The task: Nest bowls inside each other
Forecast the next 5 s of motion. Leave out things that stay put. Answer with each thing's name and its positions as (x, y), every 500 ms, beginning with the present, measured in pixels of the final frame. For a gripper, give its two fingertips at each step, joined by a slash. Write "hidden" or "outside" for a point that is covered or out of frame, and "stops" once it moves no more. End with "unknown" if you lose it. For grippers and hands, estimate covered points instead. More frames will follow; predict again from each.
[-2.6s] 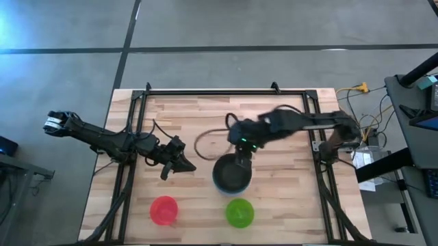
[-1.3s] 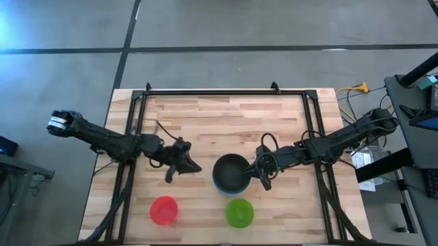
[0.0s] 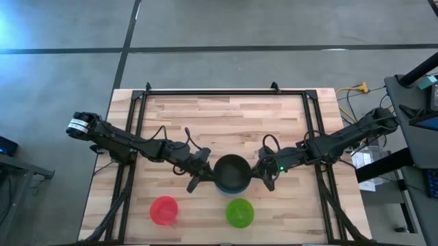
red bowl: (164, 210) (164, 210) (164, 210) (164, 210) (164, 210) (164, 210) (163, 209) (167, 208) (187, 189) (219, 160) (235, 157)
robot's left gripper: (220, 180)/(220, 180) (219, 181)/(219, 181) (195, 180)/(195, 180) (158, 224)/(158, 224) (152, 220)/(152, 220) (151, 200)/(154, 205) (155, 194)/(160, 200) (159, 202)/(160, 202) (180, 192)/(180, 192) (216, 141)/(216, 141) (235, 150)/(235, 150)
robot's right gripper: (247, 175)/(247, 174) (248, 175)/(248, 173) (254, 169)/(254, 167) (262, 159)/(262, 157) (259, 159)/(260, 157) (259, 159)/(259, 157) (259, 159)/(259, 157) (259, 159)/(259, 157) (262, 163)/(263, 161) (270, 157)/(271, 155) (282, 153)/(282, 151)

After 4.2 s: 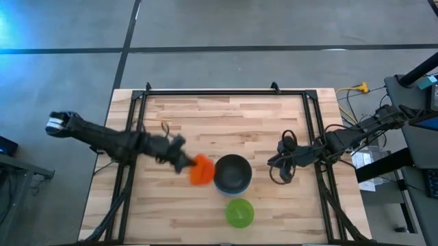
red bowl: (201, 170) (231, 154) (238, 159) (238, 170) (234, 174) stops
robot's left gripper: (197, 165)/(197, 165) (226, 145)/(226, 145) (231, 152)/(231, 152) (231, 158)/(231, 158) (223, 164)/(223, 164) (224, 165)/(224, 165) (222, 162)/(226, 167) (222, 155)/(225, 161) (225, 177)/(225, 182) (228, 187)/(228, 187) (228, 192)/(228, 192)
robot's right gripper: (267, 164)/(267, 162) (275, 153)/(276, 151) (281, 155)/(281, 153) (276, 160)/(277, 159) (277, 163)/(277, 161) (277, 164)/(277, 162) (277, 164)/(277, 163) (277, 164)/(277, 163) (277, 166)/(277, 164) stops

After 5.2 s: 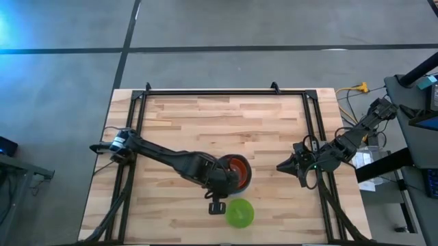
robot's left gripper: (228, 193)/(228, 193) (228, 191)/(228, 191) (226, 192)/(226, 192) (227, 190)/(227, 190) (224, 188)/(224, 188) (218, 173)/(218, 173) (196, 184)/(196, 184) (175, 204)/(175, 204) (172, 208)/(172, 208) stops
robot's right gripper: (277, 169)/(277, 168) (278, 172)/(278, 170) (278, 171)/(278, 170) (278, 171)/(278, 170) (278, 171)/(278, 170) (276, 167)/(276, 166) (270, 186)/(269, 185) (248, 216)/(250, 215) (256, 205)/(262, 203) (254, 204)/(259, 202) (250, 206)/(254, 204)

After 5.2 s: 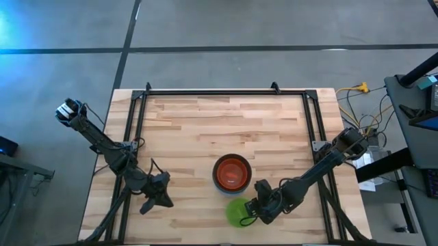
green bowl: (240, 213) (241, 214) (243, 217) (233, 175) (232, 167) (232, 170) (232, 171) stops
robot's left gripper: (172, 208)/(172, 208) (175, 205)/(175, 205) (175, 205)/(175, 205) (177, 203)/(177, 203) (179, 201)/(179, 201) (179, 200)/(179, 200) (179, 200)/(179, 200) (182, 199)/(182, 199) (197, 174)/(197, 174) (224, 172)/(224, 172) (231, 173)/(231, 173)
robot's right gripper: (250, 206)/(254, 204) (251, 207)/(251, 207) (252, 211)/(252, 211) (241, 163)/(241, 163) (241, 155)/(241, 155) (239, 161)/(239, 161) (240, 164)/(241, 163) (238, 162)/(242, 157) (241, 170)/(243, 165) (248, 169)/(249, 167) (248, 171)/(248, 169)

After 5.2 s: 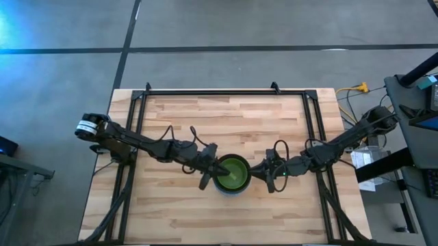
robot's left gripper: (230, 173)/(230, 173) (228, 175)/(228, 175) (225, 170)/(225, 170) (221, 166)/(221, 166) (221, 166)/(221, 166) (221, 153)/(221, 153) (201, 112)/(201, 112) (170, 104)/(170, 104) (176, 117)/(176, 117) (163, 121)/(163, 121) (166, 122)/(166, 122)
robot's right gripper: (247, 173)/(248, 171) (246, 172)/(246, 170) (245, 171)/(246, 170) (246, 171)/(246, 170) (247, 172)/(247, 171) (245, 156)/(244, 155) (273, 89)/(272, 88) (303, 80)/(303, 80) (317, 97)/(317, 97) (297, 109)/(297, 109) (281, 130)/(281, 130)

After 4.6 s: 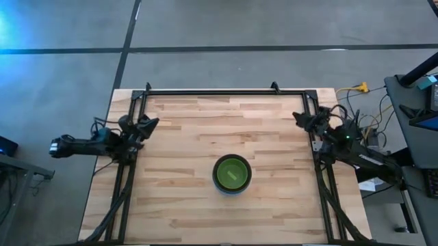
robot's left gripper: (163, 121)/(163, 121) (169, 127)/(169, 127) (175, 139)/(175, 139) (177, 141)/(177, 141) stops
robot's right gripper: (293, 112)/(293, 112) (280, 131)/(280, 131) (276, 136)/(276, 136) stops

